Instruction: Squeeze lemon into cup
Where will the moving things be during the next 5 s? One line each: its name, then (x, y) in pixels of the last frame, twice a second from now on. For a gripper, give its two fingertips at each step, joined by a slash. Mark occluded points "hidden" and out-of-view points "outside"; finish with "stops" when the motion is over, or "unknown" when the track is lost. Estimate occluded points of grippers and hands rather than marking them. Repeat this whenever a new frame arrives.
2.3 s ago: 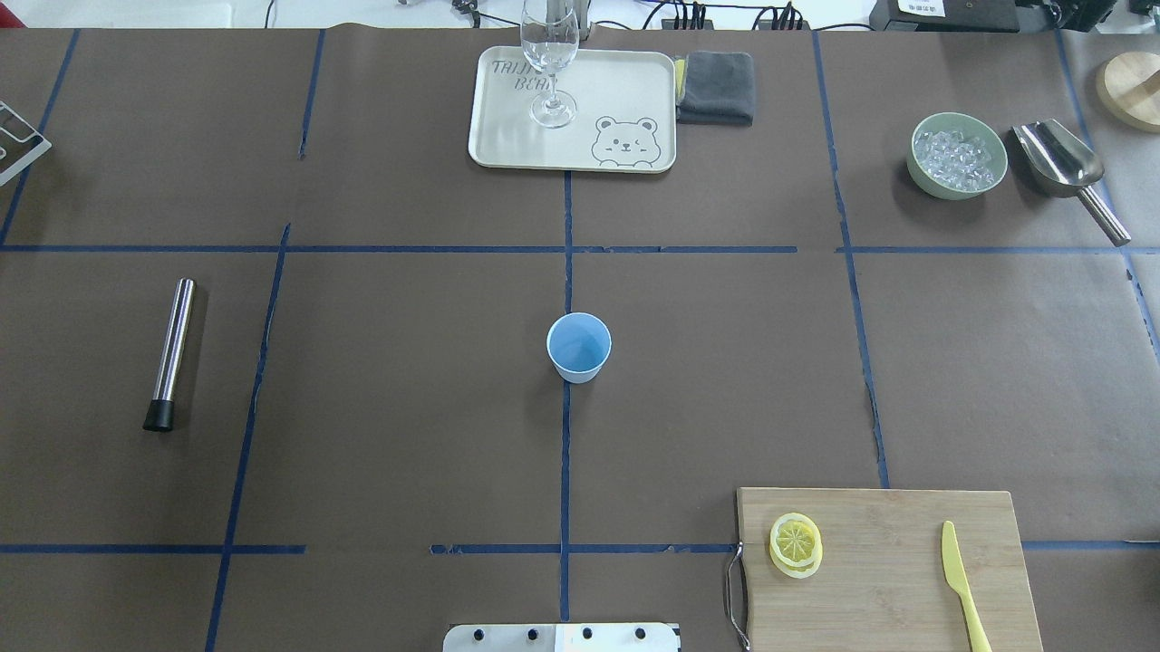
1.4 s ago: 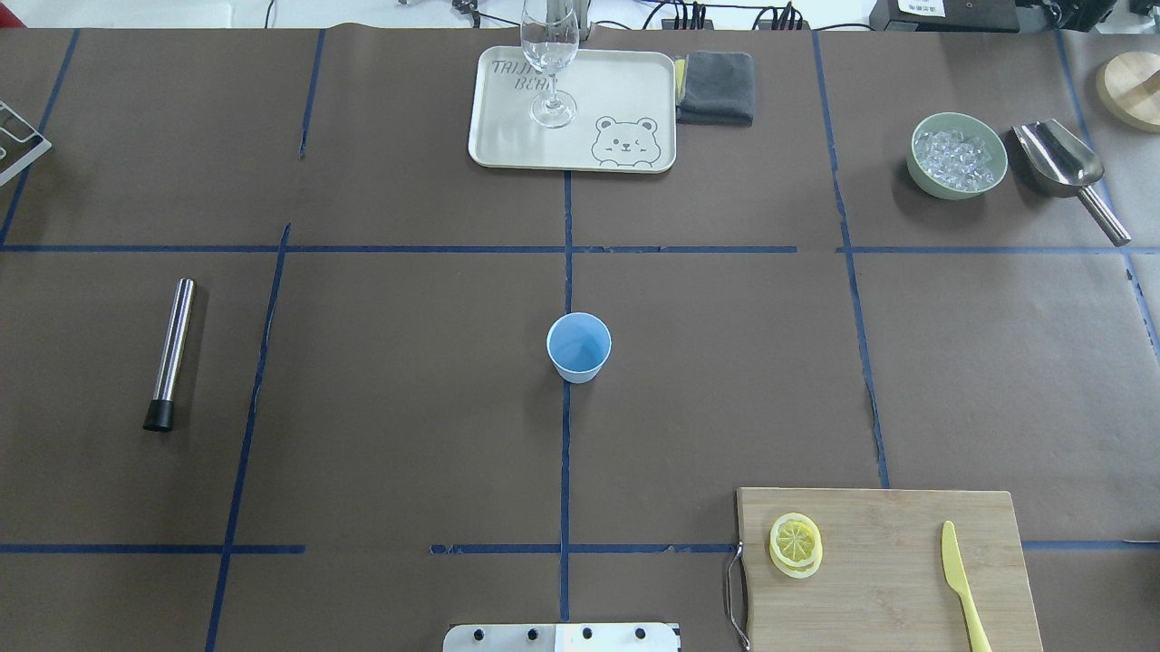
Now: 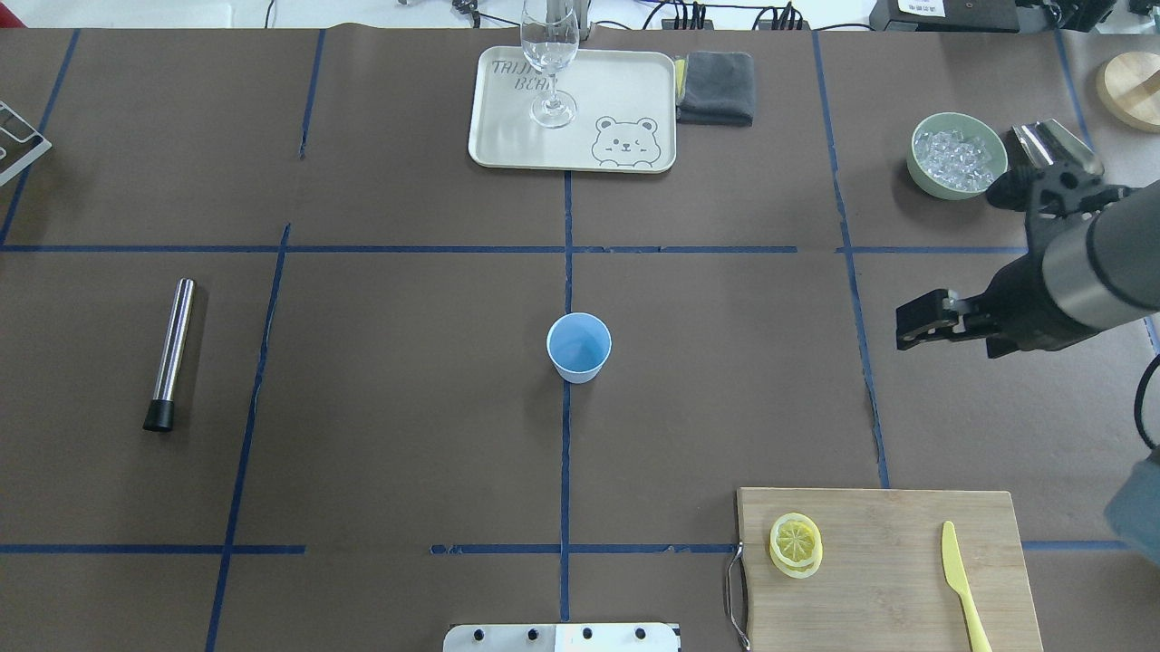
robot's left gripper: outside outside outside/(17, 219) outside/(25, 222) stops
robot's right gripper: (905, 340)/(988, 347) (796, 437)/(879, 445) (753, 498)/(832, 509) (753, 504)/(828, 515) (757, 520)/(831, 531) (754, 532)/(828, 542) (753, 533)/(827, 543) (755, 534)/(828, 543) (758, 533)/(831, 543) (757, 534)/(830, 544) (762, 535)/(820, 543)

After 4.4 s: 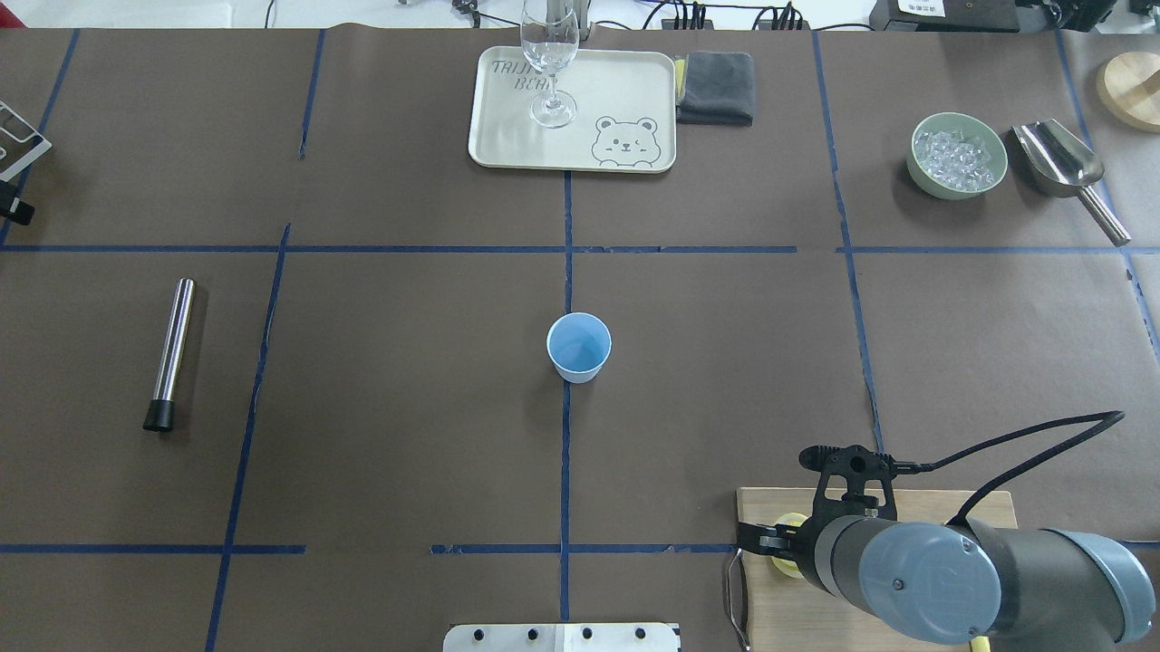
lemon slice: (794, 540) (794, 540) (794, 540) (793, 540) (792, 538) (794, 532) (797, 521) (807, 498) (770, 464) (696, 421) (616, 350)
robot's right gripper: (757, 534)/(830, 543) (760, 535)/(821, 543) (766, 537)/(817, 543) (766, 537)/(815, 543) (765, 538)/(813, 544) (770, 533)/(811, 539) (773, 520)/(815, 528) (775, 491)/(818, 502) (764, 462)/(814, 476) (668, 405)/(718, 421) (600, 342)/(647, 357)

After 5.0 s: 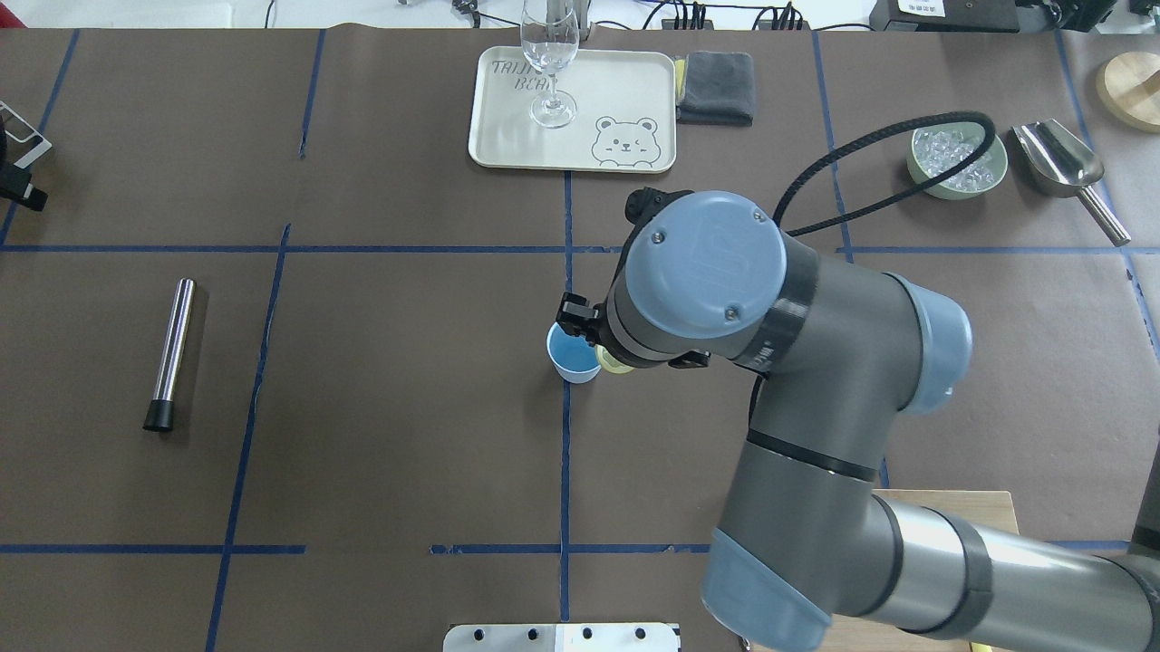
lemon slice: (616, 350) (604, 344) (592, 338) (581, 347) stops
robot's left gripper: outside/(41, 205) outside/(43, 202) outside/(45, 199) outside/(46, 198) outside/(55, 198) (73, 226)/(142, 227) (141, 304)/(209, 297) (166, 338)/(230, 332) (161, 339)/(224, 337) (157, 336)/(220, 334) (173, 341)/(204, 340)
robot's right gripper: (600, 342)/(647, 357) (560, 309)/(602, 322) (563, 318)/(604, 331) (564, 330)/(611, 345) (553, 326)/(623, 348) (609, 293)/(681, 308) (715, 222)/(791, 229) (806, 180)/(883, 182) (831, 167)/(908, 170) stops

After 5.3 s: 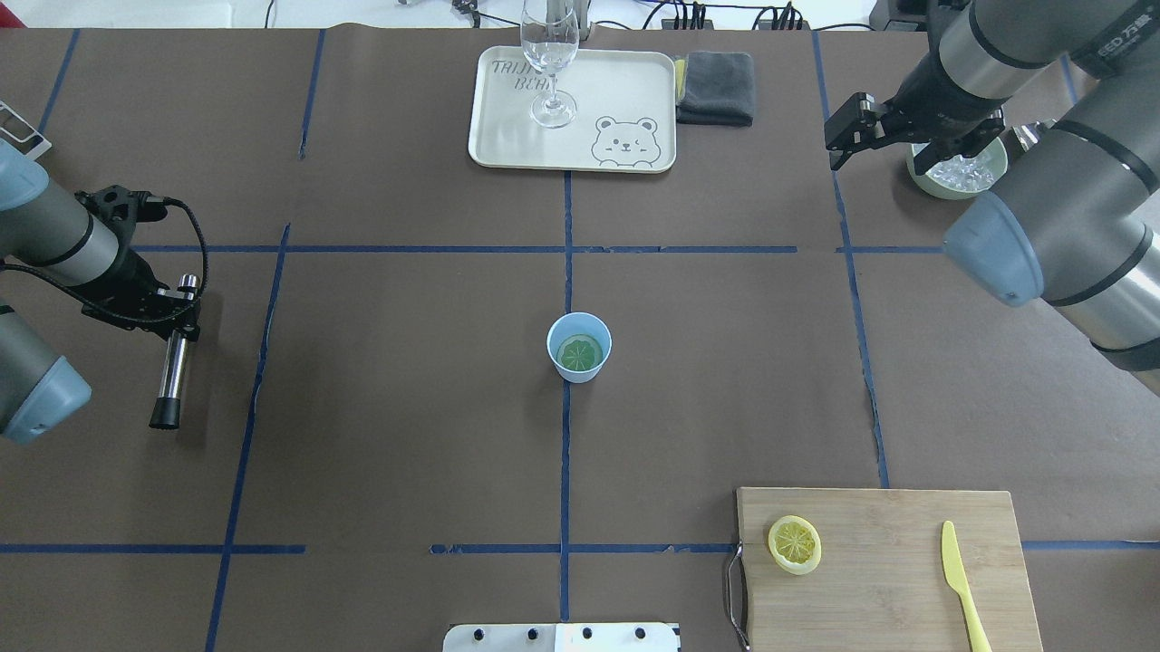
steel muddler with black tip: (176, 353) (177, 308) (196, 222) (248, 179) (324, 172) (421, 203) (498, 229) (529, 246) (554, 261) (563, 273) (569, 286)
robot's left gripper: (177, 338)/(197, 338) (176, 302)/(196, 302) (180, 188)/(203, 191) (220, 142)/(244, 143) (313, 153)/(338, 153) (428, 201)/(454, 200) (479, 205)/(505, 207) (508, 224)/(534, 226) (540, 240)/(566, 242) (555, 252)/(580, 255) (556, 266)/(581, 269)
robot's right gripper: (834, 165)/(912, 169) (851, 166)/(930, 170) (909, 177)/(990, 182) (985, 199)/(1067, 198) (1100, 220)/outside outside outside outside outside stops

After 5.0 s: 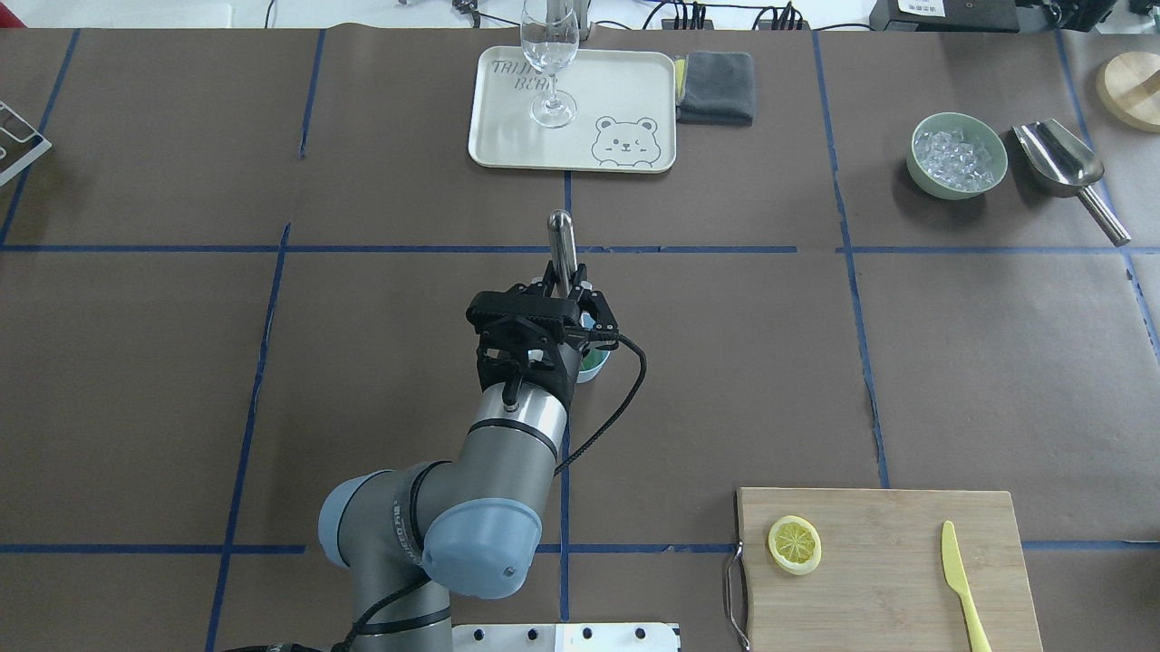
steel muddler with black tip: (569, 286) (571, 296) (573, 299) (576, 283) (550, 232) (491, 204) (348, 201) (221, 226) (153, 284) (128, 350) (119, 360)
robot's left gripper: (556, 266)/(581, 269) (560, 278)/(583, 280) (563, 284)/(586, 287) (573, 264)/(598, 267) (563, 209)/(589, 214) (488, 181)/(511, 188) (351, 183)/(372, 188) (220, 201)/(243, 204) (145, 267)/(170, 272) (131, 337)/(154, 340) (123, 341)/(145, 344)

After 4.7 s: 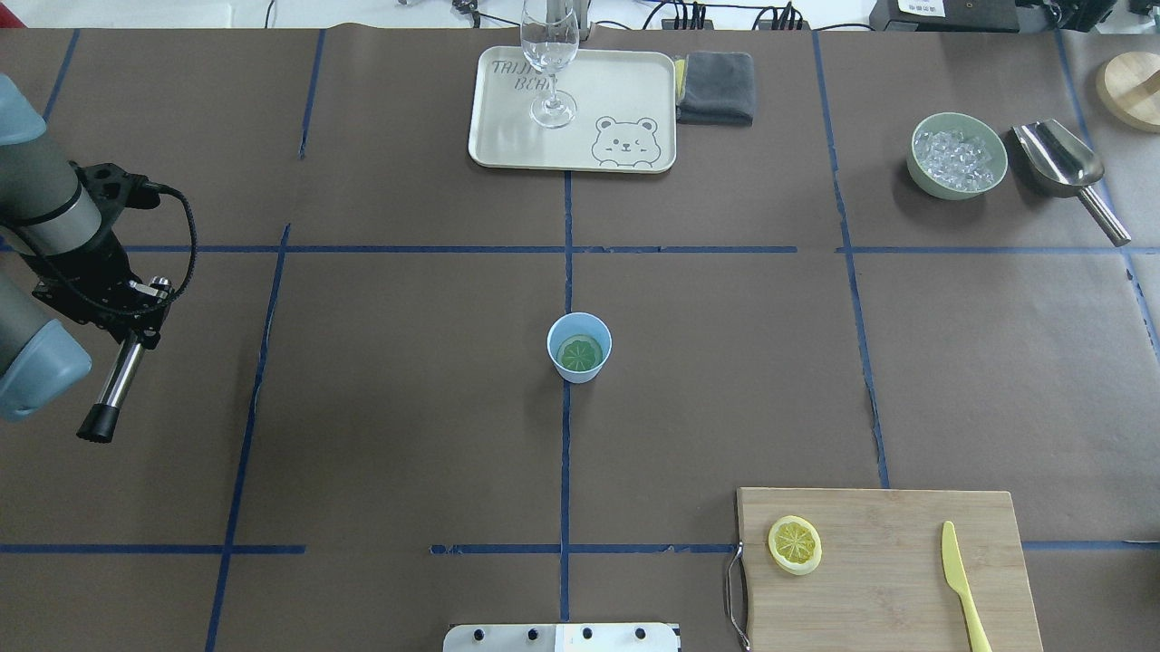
steel muddler with black tip: (129, 360) (111, 359) (94, 357) (104, 358) stops
robot's left gripper: (130, 342)/(153, 344) (115, 341)/(137, 343) (97, 340)/(118, 342) (85, 336)/(121, 341) (60, 307)/(130, 314) (0, 203)/(75, 213) outside outside outside outside outside

